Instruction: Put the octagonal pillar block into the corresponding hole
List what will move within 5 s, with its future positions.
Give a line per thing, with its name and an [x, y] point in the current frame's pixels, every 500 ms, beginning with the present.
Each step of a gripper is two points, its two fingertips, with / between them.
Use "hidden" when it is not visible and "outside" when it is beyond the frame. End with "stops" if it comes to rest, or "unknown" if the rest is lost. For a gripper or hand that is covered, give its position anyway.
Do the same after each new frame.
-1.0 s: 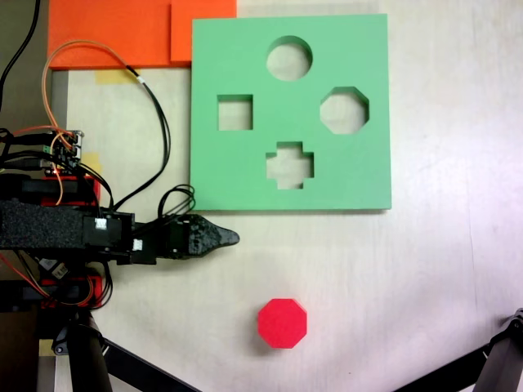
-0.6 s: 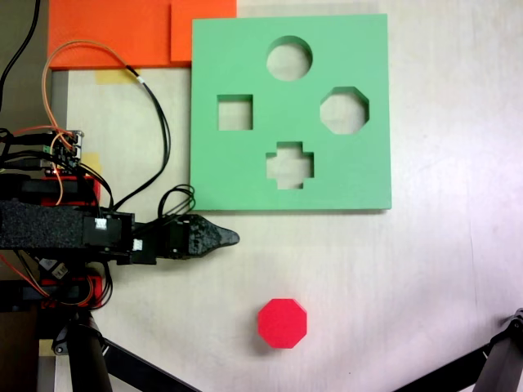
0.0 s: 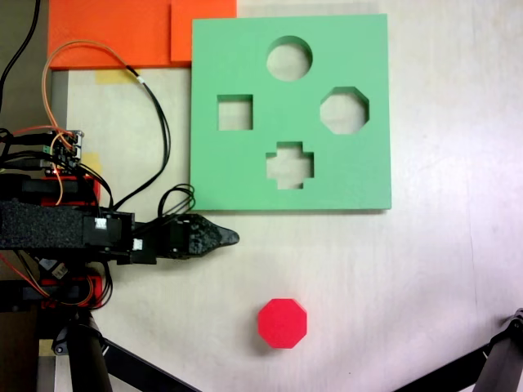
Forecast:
red octagonal block: [282, 323] [282, 323] [282, 323] [282, 323] [282, 323] [282, 323] hidden [284, 330] [306, 216] [312, 158] [322, 140]
gripper: [241, 237]/[218, 241] [226, 304]/[220, 268] [235, 285]/[225, 241] [273, 323]/[250, 247] [297, 356]/[279, 278] [296, 369]/[280, 294] [294, 355]/[284, 304] [295, 355]/[286, 306] [309, 242]/[295, 193] [329, 177]/[320, 129] [336, 169]/[328, 122]

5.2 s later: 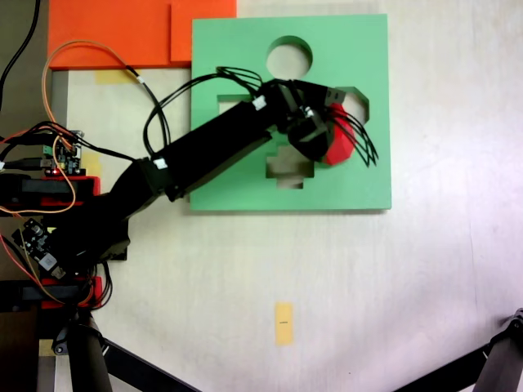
red octagonal block: [328, 135] [344, 115] [357, 104] [344, 104] stops
gripper: [345, 162]/[337, 116] [364, 145]/[354, 99] [372, 129]/[360, 84] [357, 126]/[343, 81] [357, 126]/[342, 81] [359, 128]/[342, 86] [365, 131]/[345, 90] [376, 134]/[355, 94] [386, 151]/[360, 99] [344, 169]/[297, 104] [299, 287]/[272, 252]

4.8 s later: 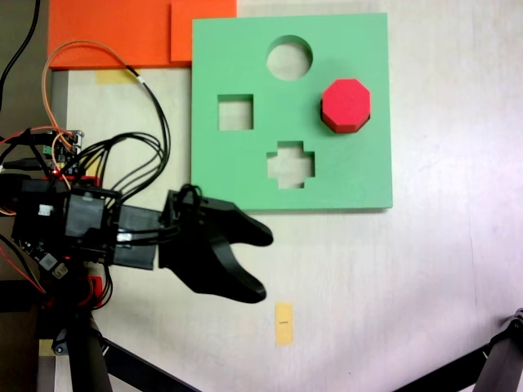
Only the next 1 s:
gripper: [276, 282]/[265, 238] [265, 251]/[241, 241] [241, 239]/[220, 237]

